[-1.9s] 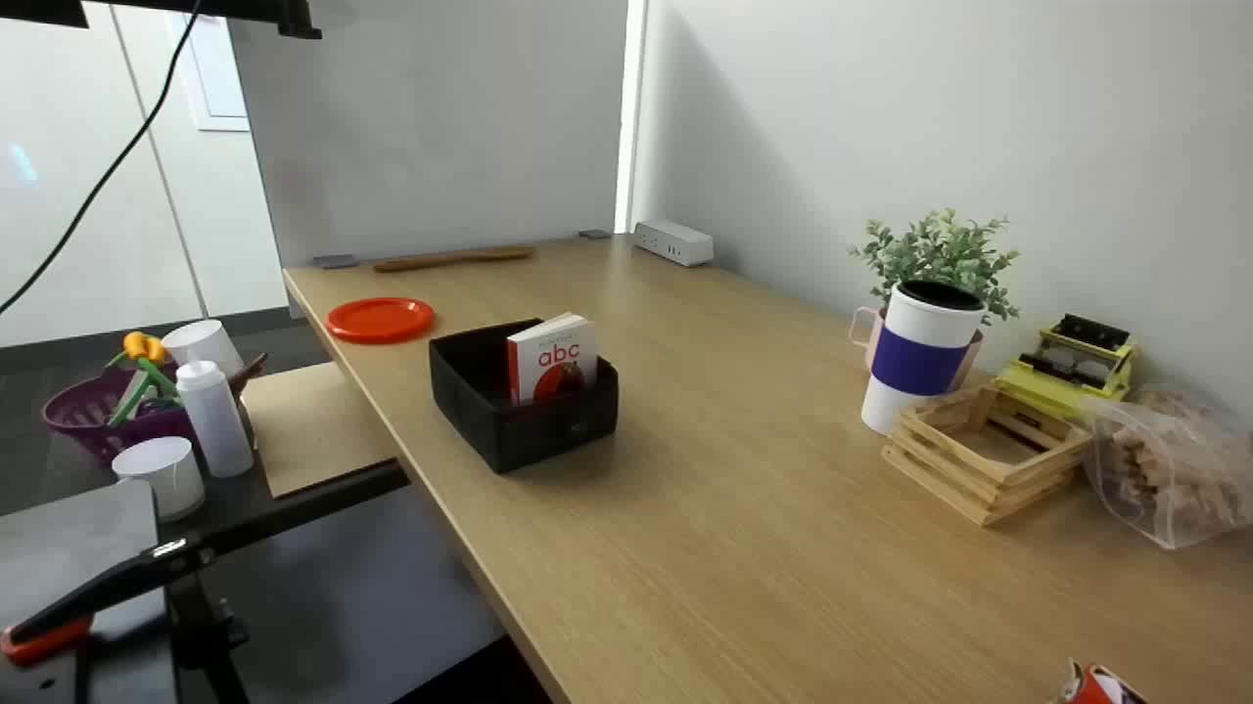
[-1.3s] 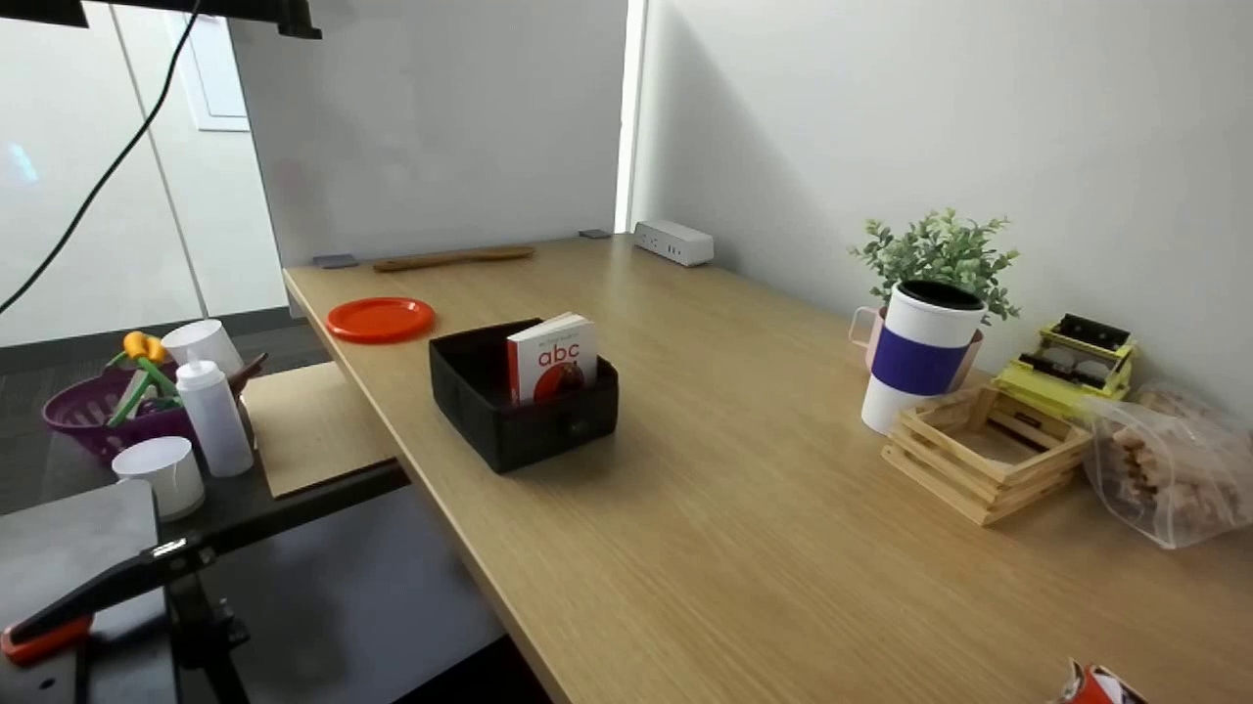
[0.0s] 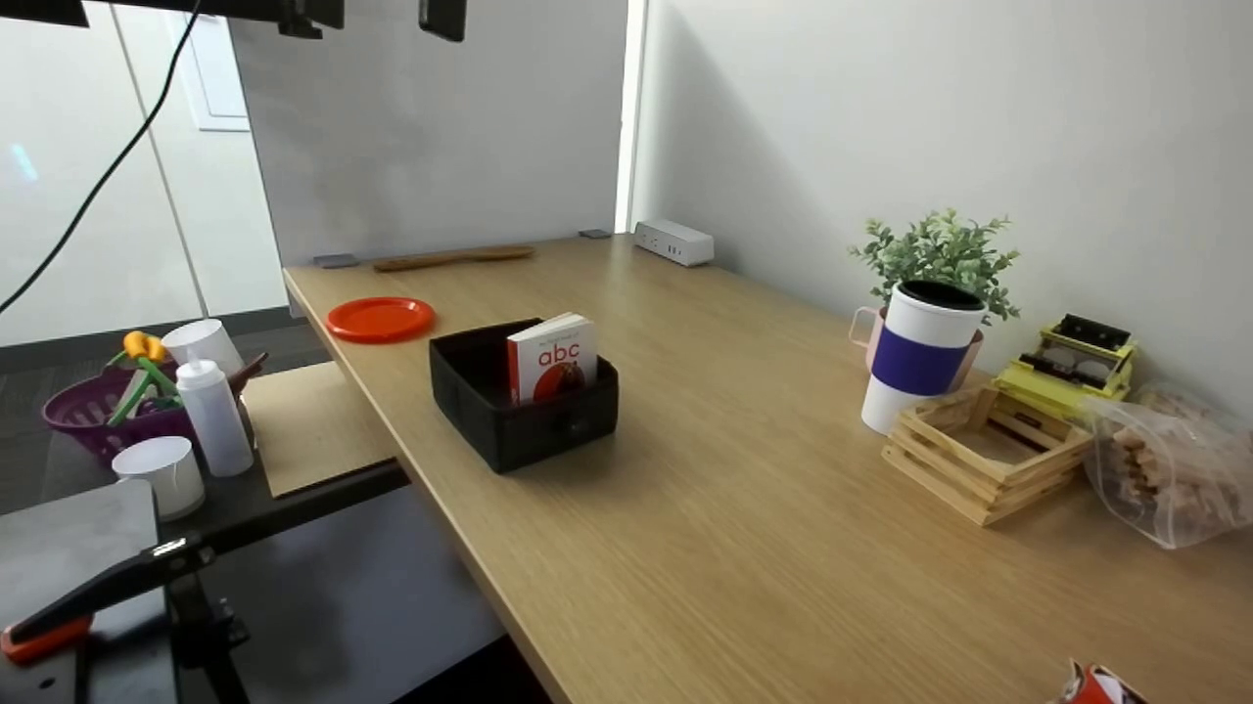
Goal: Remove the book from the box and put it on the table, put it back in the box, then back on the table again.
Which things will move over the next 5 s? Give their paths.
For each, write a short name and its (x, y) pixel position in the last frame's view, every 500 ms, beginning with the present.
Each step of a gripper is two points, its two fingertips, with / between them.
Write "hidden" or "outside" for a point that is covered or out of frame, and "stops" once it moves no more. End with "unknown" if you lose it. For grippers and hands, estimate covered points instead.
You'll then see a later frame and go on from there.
gripper: (443, 33)/(328, 22) (468, 51)/(358, 38) (468, 104)/(382, 63) (516, 211)/(450, 159) (547, 246)/(486, 192) (556, 258)/(497, 205) (565, 291)/(512, 239) (568, 297)/(517, 246) (572, 318)/(537, 272) (549, 338)/(528, 295) (541, 350)/(523, 308)

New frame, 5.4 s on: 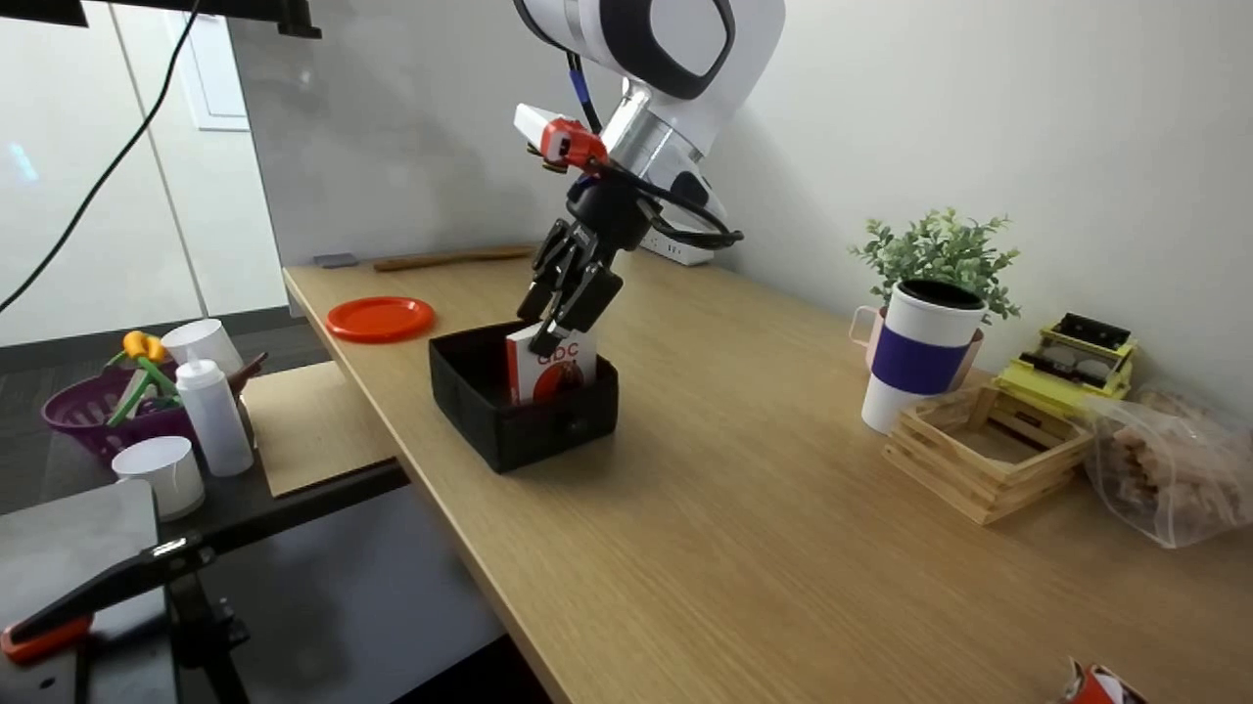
white and orange abc book: (554, 379) (545, 379) (544, 379) (543, 363) (534, 340) (525, 314) (521, 317) (527, 363) (532, 408) (573, 422) (636, 414)
gripper: (541, 355)/(526, 321) (535, 350)/(530, 339) (534, 348)/(531, 342) (533, 334)/(529, 328) (517, 271)/(514, 268) (498, 236)/(496, 234) (507, 306)/(500, 299) (507, 388)/(498, 379) (511, 393)/(502, 383) (562, 399)/(555, 390) (649, 348)/(641, 339)

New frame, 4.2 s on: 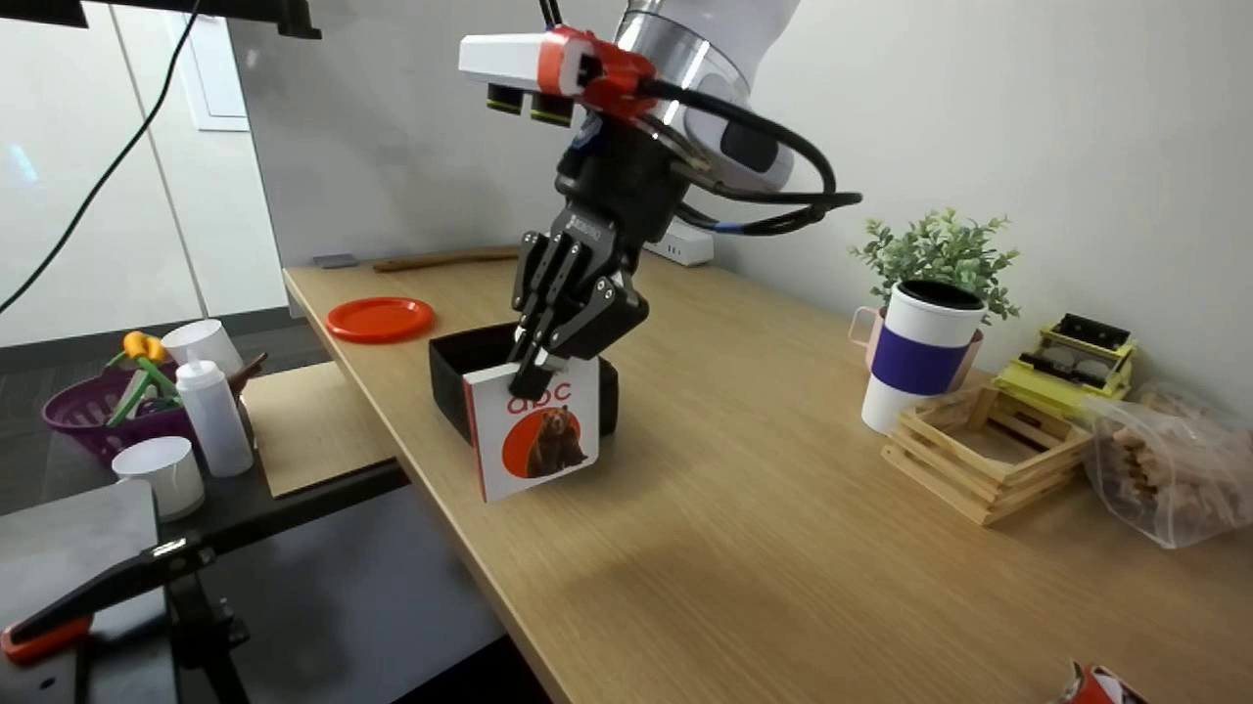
white and orange abc book: (535, 426) (598, 419) (662, 411) (722, 427) (769, 522) (794, 524) (790, 517) (774, 531) (758, 546) stops
gripper: (524, 397)/(516, 388) (598, 385)/(591, 376) (666, 342)/(658, 332) (716, 404)/(708, 390) (771, 509)/(761, 494) (798, 502)/(787, 489) (786, 487)/(776, 474) (771, 511)/(762, 497) (759, 524)/(751, 510) (758, 523)/(749, 509) (778, 543)/(739, 483)

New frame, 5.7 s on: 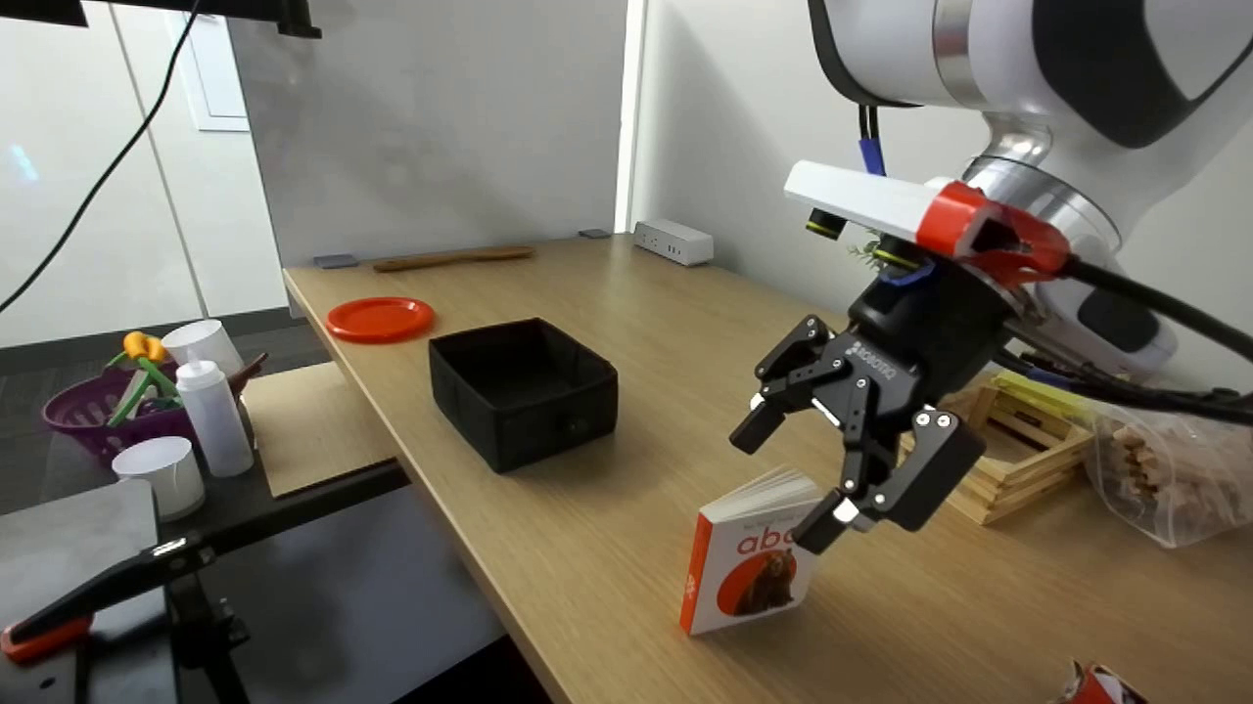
white and orange abc book: (754, 553) (754, 553) (754, 553) (754, 553) (754, 553) (754, 553) (754, 553) (754, 557) (765, 547) (779, 509) (764, 470)
gripper: (802, 550)/(740, 458) (821, 522)/(757, 433) (850, 431)/(775, 349) (834, 438)/(763, 355) (805, 513)/(744, 419) (802, 570)/(742, 473) (811, 583)/(752, 493) (793, 567)/(766, 527) (792, 549)/(782, 535) (820, 493)/(809, 481) (798, 441)/(783, 433)

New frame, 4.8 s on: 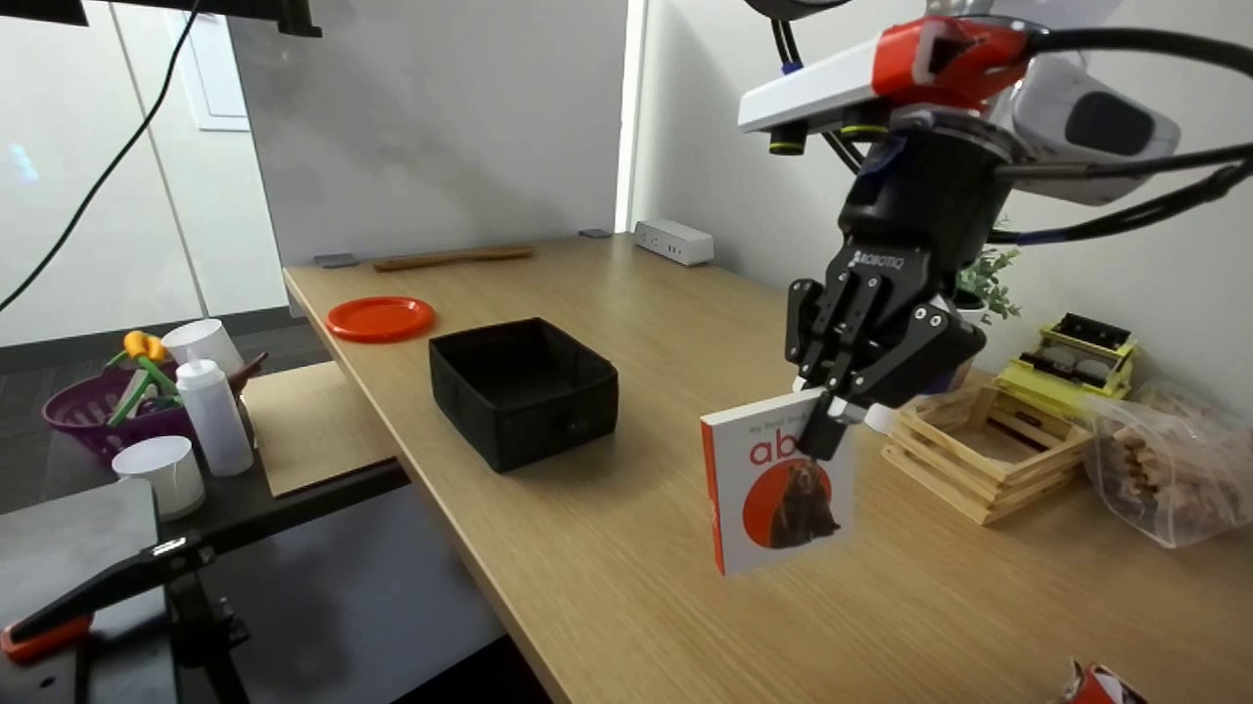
white and orange abc book: (779, 481) (740, 453) (701, 426) (685, 418) (697, 423) (676, 380) (666, 319) (672, 309) (647, 306) (610, 295) (574, 283)
gripper: (813, 460)/(800, 450) (763, 412)/(747, 406) (722, 377)/(702, 375) (718, 374)/(697, 371) (722, 397)/(702, 395) (685, 348)/(668, 346) (672, 275)/(654, 271) (677, 273)/(664, 272) (660, 280)/(649, 279) (618, 263)/(607, 263) (585, 256)/(573, 255)

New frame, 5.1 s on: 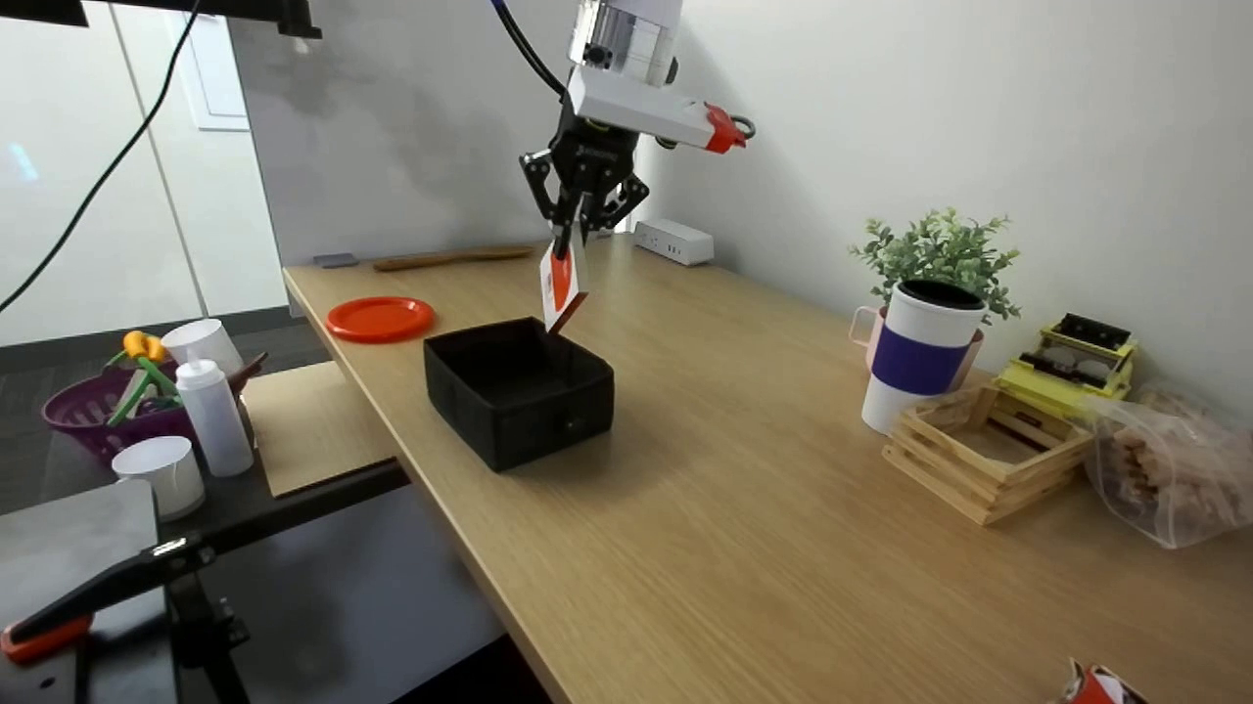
white and orange abc book: (564, 280) (551, 278) (569, 237) (550, 210) (486, 242) (460, 282) (469, 313) (512, 319) (513, 302) (515, 268) (538, 246)
black fabric box: (517, 391) (505, 398) (503, 399) (503, 399) (503, 399) (503, 399) (522, 396) (570, 385) stops
gripper: (574, 258)/(563, 257) (560, 258)/(548, 257) (583, 228)/(571, 228) (560, 174)/(547, 175) (493, 232)/(479, 230) (453, 265)/(439, 261) (488, 309)/(473, 305) (531, 297)/(518, 293) (525, 284)/(514, 281) (525, 243)/(513, 241) (556, 224)/(545, 222)

